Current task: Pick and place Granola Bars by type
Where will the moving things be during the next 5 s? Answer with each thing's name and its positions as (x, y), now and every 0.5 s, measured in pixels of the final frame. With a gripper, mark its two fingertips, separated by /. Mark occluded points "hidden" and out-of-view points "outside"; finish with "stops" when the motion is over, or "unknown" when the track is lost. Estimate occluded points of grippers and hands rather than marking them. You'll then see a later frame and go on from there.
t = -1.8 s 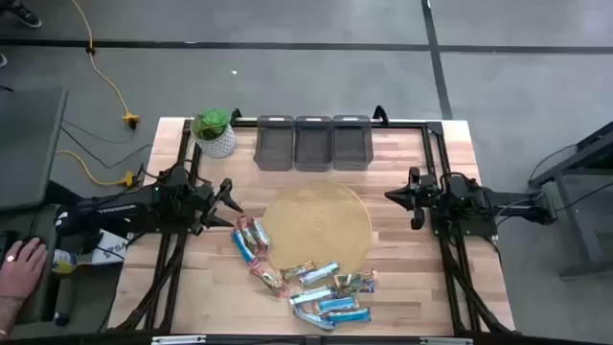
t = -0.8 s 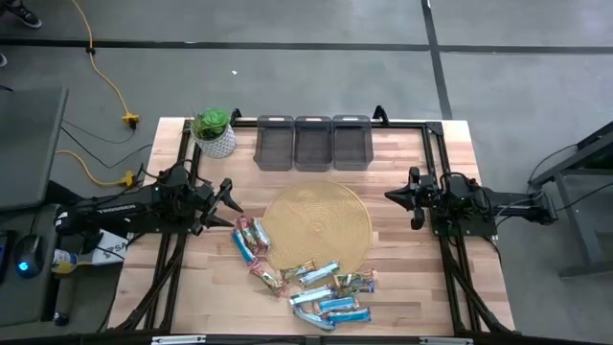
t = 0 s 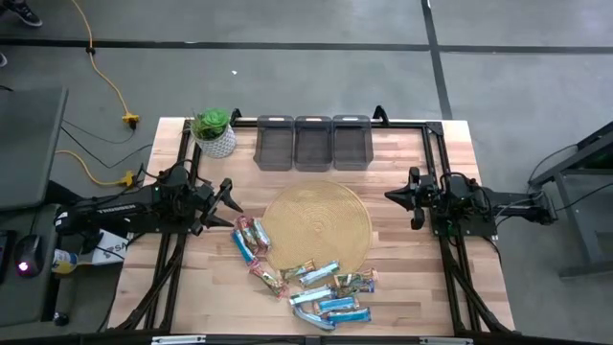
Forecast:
robot's left gripper: (243, 215)/(234, 227) (243, 215)/(234, 227) (243, 214)/(234, 227) (240, 205)/(230, 217) (236, 185)/(226, 194) (230, 172)/(221, 184) (215, 156)/(212, 171) (221, 186)/(215, 201) (222, 219)/(214, 235) (230, 245)/(221, 260) (244, 255)/(234, 266)

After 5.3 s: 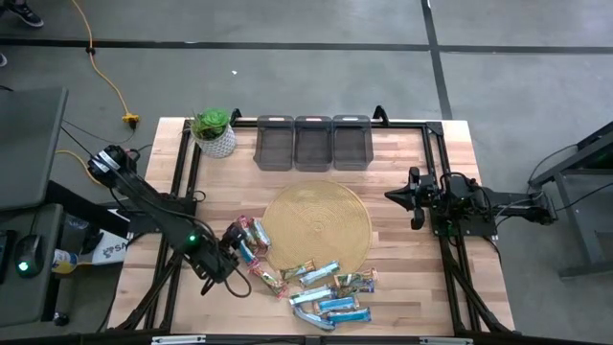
blue granola bar: (243, 246) (243, 246) (243, 247) (243, 249) (244, 249) (251, 231) (261, 187) (270, 143) (266, 115) (264, 119) (267, 138)
robot's left gripper: (238, 247)/(228, 258) (247, 241)/(237, 251) (245, 245)/(235, 255) (242, 245)/(236, 251) (240, 247)/(238, 249) (255, 246)/(253, 249) (288, 226)/(288, 230) (278, 147)/(280, 149) (270, 111)/(273, 112) (266, 123)/(269, 123) (270, 139)/(272, 140)

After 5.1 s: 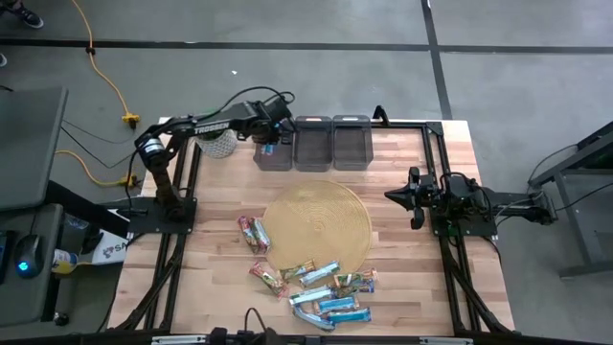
robot's left gripper: (268, 138)/(271, 138) (265, 139)/(272, 141) (269, 127)/(279, 131) (256, 107)/(266, 112) (238, 127)/(247, 135) (217, 157)/(228, 159) (224, 199)/(235, 197) (228, 221)/(240, 217) (236, 235)/(248, 232) (239, 240)/(251, 236) (241, 236)/(252, 232)

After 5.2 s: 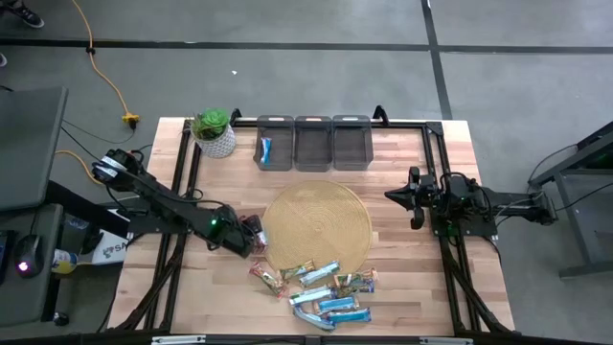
red and blue granola bar: (248, 234) (248, 234) (249, 233) (251, 232) (252, 229) (252, 228) (254, 221) (263, 208) (268, 197) (270, 175) (270, 131)
robot's left gripper: (239, 235)/(250, 231) (241, 233)/(252, 228) (243, 232)/(254, 228) (245, 230)/(251, 227) (245, 227)/(251, 225) (247, 226)/(249, 225) (251, 217)/(254, 217) (267, 204)/(269, 205) (274, 189)/(275, 192) (270, 165)/(271, 168) (271, 115)/(272, 117)

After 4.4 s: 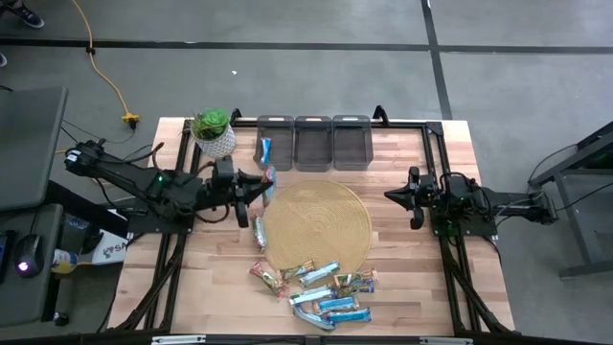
red and blue granola bar: (269, 185) (271, 137) (268, 106) (267, 127) (268, 137) (269, 142) (272, 145) (276, 145) stops
robot's left gripper: (272, 177)/(273, 180) (274, 127)/(275, 129) (271, 102)/(273, 103) (265, 126)/(267, 126) (268, 126)/(271, 127) (270, 138)/(272, 139) (271, 137)/(274, 137) (275, 135)/(282, 137) (265, 127)/(272, 131) (226, 145)/(234, 149) (225, 183)/(233, 184)

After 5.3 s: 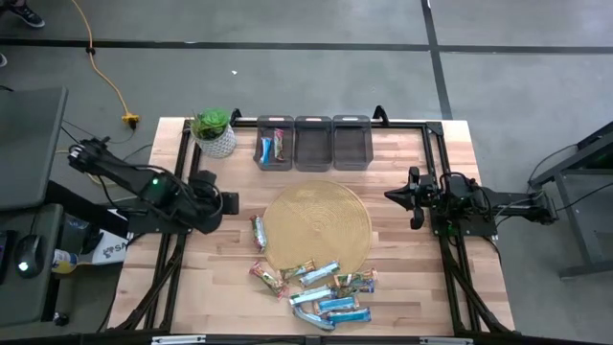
robot's left gripper: (232, 203)/(239, 203) (239, 224)/(248, 225) (243, 226)/(252, 227) (251, 224)/(260, 225) (252, 228)/(270, 226) (247, 229)/(265, 227) (250, 235)/(268, 230) (252, 235)/(265, 232) (253, 236)/(263, 234) stops

